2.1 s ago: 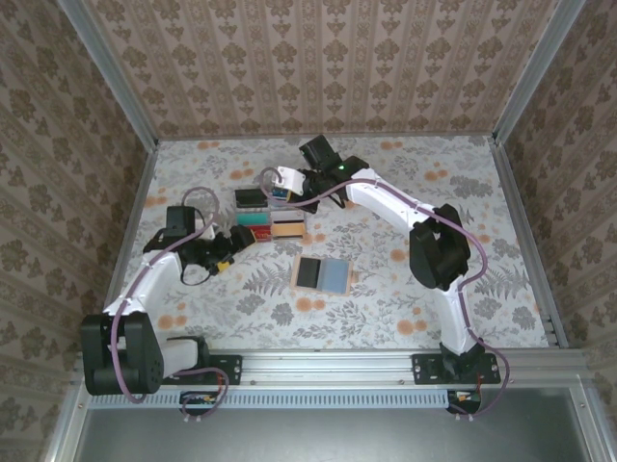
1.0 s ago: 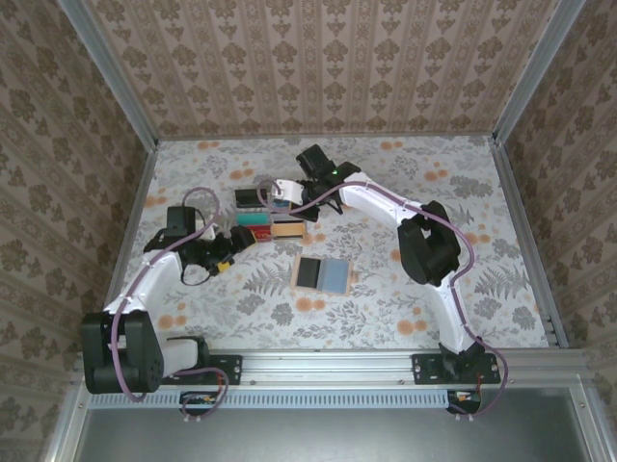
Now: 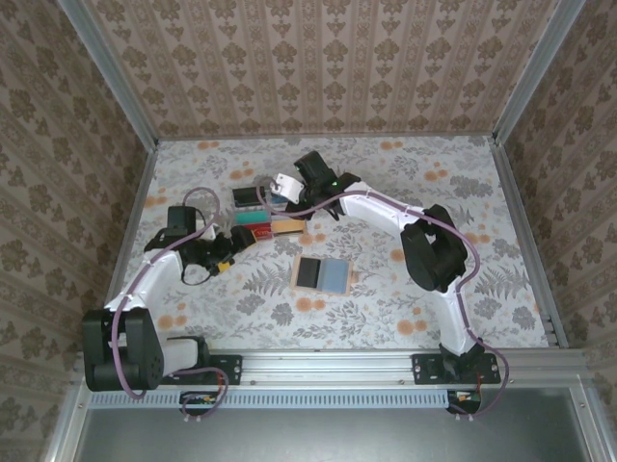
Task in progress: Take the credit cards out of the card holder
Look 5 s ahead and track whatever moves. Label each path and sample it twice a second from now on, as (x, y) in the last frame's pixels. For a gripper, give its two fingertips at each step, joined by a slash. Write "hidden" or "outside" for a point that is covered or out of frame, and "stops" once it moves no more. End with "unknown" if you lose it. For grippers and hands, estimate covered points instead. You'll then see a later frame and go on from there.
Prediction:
first black credit card: (308, 272) (308, 272) (308, 272) (308, 272) (308, 272) (308, 272) (310, 272) (313, 272) (317, 271) (321, 271) (322, 260)
robot's left gripper: (233, 262)/(254, 244) (236, 263)/(258, 246) (262, 267)/(284, 258) (291, 268)/(297, 266) (295, 271)/(297, 270) (296, 271)/(297, 271) (296, 271)/(297, 271) (296, 272)/(298, 271) (297, 272)/(298, 272) (297, 272)/(298, 272) (296, 270)/(302, 268)
robot's right gripper: (287, 211)/(291, 202) (289, 208)/(302, 194) (325, 257)/(341, 259) (315, 264)/(325, 268) (316, 272)/(323, 275) (317, 271)/(320, 273) (318, 272)/(319, 272) (325, 274)/(326, 274) (320, 275)/(326, 277) (320, 275)/(321, 275) (339, 268)/(340, 268)

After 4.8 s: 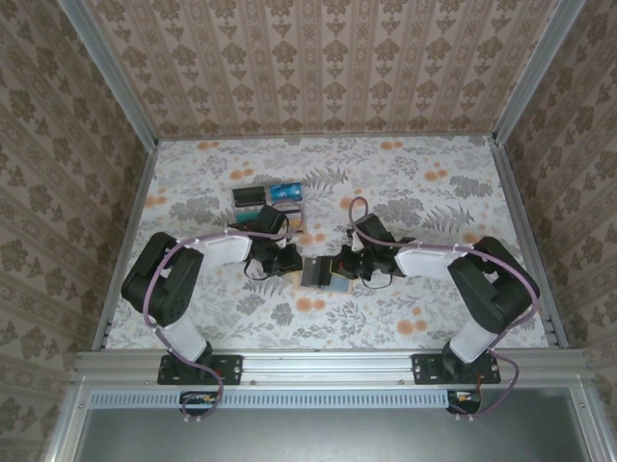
first black credit card: (323, 270) (320, 245) (317, 219) (299, 203) (277, 189) (256, 182) (248, 187) (248, 192) stops
robot's left gripper: (296, 272)/(299, 271) (294, 253)/(307, 248) (308, 228)/(316, 221) (309, 212)/(309, 211) (290, 198)/(290, 198) (250, 183)/(251, 183) (237, 183)/(237, 183) (243, 189)/(243, 189) (244, 191)/(244, 192) (246, 195)/(246, 195) (246, 186)/(247, 199)
robot's right gripper: (331, 271)/(332, 272) (344, 253)/(344, 254) (328, 220)/(328, 220) (325, 211)/(325, 211) (325, 212)/(336, 221) (330, 221)/(348, 231) (332, 223)/(353, 233) stops

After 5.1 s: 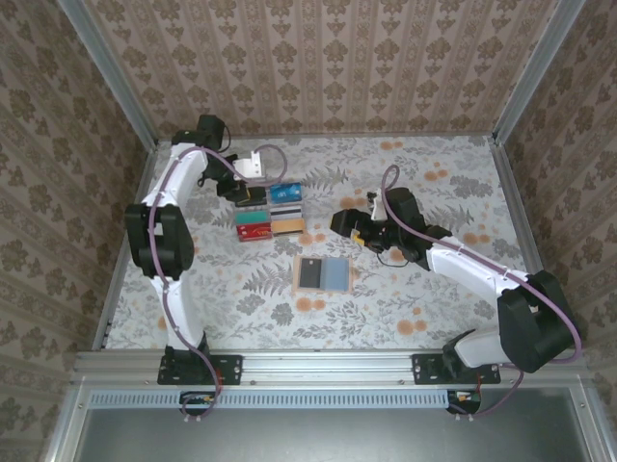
second black credit card: (310, 272) (310, 272) (310, 272) (311, 272) (313, 272) (313, 272) (314, 272) (319, 272) (325, 273) (332, 274) (334, 274)
robot's left gripper: (246, 185)/(247, 198) (237, 171)/(245, 186) (211, 185)/(239, 194) (205, 221)/(236, 213) (261, 258)/(277, 251) (298, 273)/(307, 268) (302, 274)/(309, 270) (314, 270)/(319, 267) (332, 270)/(340, 266) (320, 269)/(326, 265) (320, 272)/(325, 269)
robot's right gripper: (330, 226)/(352, 238) (304, 257)/(333, 255) (316, 275)/(343, 268) (322, 273)/(344, 268) (325, 273)/(345, 268) (325, 273)/(345, 268) (326, 273)/(345, 268) (332, 268)/(353, 266) (357, 251)/(379, 254) (343, 263)/(354, 264) (339, 271)/(347, 272)

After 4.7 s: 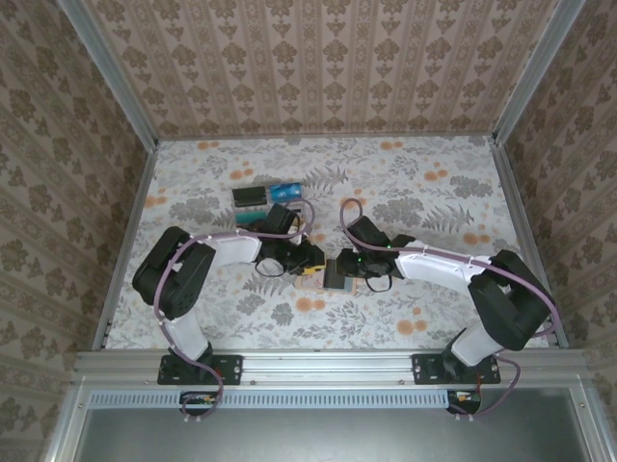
second black credit card: (335, 274) (334, 274) (333, 273) (334, 272) (314, 267) (300, 237) (298, 217) (297, 202) (289, 191) (268, 182) (254, 180)
robot's left gripper: (319, 270)/(325, 267) (320, 271)/(326, 268) (321, 271)/(326, 268) (325, 269)/(326, 269) (310, 263)/(310, 263) (289, 231)/(289, 231) (294, 205)/(294, 205) (291, 200)/(293, 196) (292, 191)/(292, 191) (264, 168)/(264, 169) (252, 181)/(252, 181)
robot's right gripper: (341, 268)/(350, 269) (338, 274)/(347, 275) (335, 273)/(344, 274) (335, 273)/(344, 274) (336, 272)/(345, 274) (319, 235)/(335, 239) (303, 203)/(309, 208) (302, 197)/(302, 197) (299, 189)/(300, 193) (310, 204)/(326, 216) (317, 219)/(338, 231)

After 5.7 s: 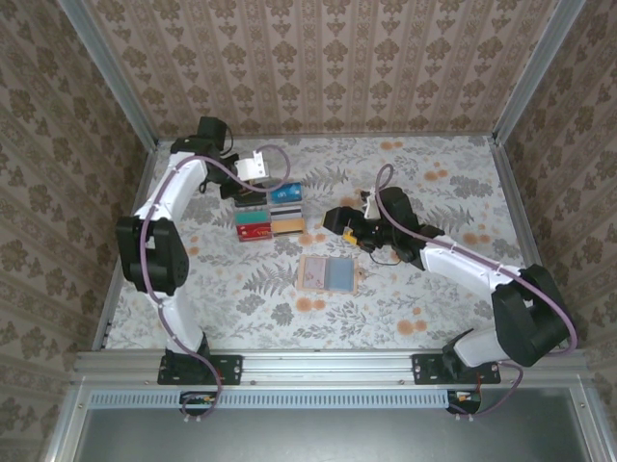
robot's left gripper: (250, 189)/(250, 189) (249, 191)/(249, 192) (254, 193)/(254, 199) (252, 174)/(253, 189) (242, 155)/(262, 175) (259, 195)/(284, 200) (284, 248)/(300, 246) (301, 271)/(308, 269) (299, 271)/(304, 270) stops
robot's right gripper: (323, 224)/(343, 236) (325, 223)/(345, 236) (325, 225)/(346, 238) (322, 234)/(345, 245) (305, 264)/(334, 262) (313, 268)/(331, 268) (319, 266)/(326, 268) (322, 270)/(328, 272) (321, 271)/(325, 272) stops

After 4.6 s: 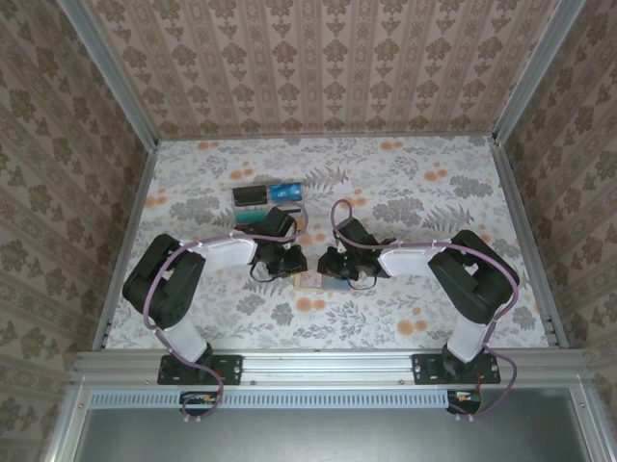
pink patterned credit card: (311, 271) (312, 271) (315, 271) (329, 271) (340, 243) (331, 217) (328, 212) (312, 203) (287, 189) (278, 193) (282, 207)
robot's left gripper: (300, 273)/(304, 272) (301, 273)/(304, 272) (300, 273)/(305, 271) (300, 273)/(306, 271) (302, 249)/(319, 243) (321, 221)/(328, 210) (323, 210)/(324, 207) (309, 203)/(310, 203) (283, 183)/(283, 183) (278, 194)/(278, 194) (290, 208)/(290, 208)
robot's right gripper: (319, 271)/(323, 273) (318, 271)/(321, 272) (321, 270)/(322, 270) (334, 270)/(334, 270) (348, 242)/(348, 242) (340, 213)/(340, 214) (337, 211)/(337, 211) (340, 214)/(351, 226) (351, 226)/(373, 237) (354, 233)/(380, 244) (353, 234)/(379, 247)

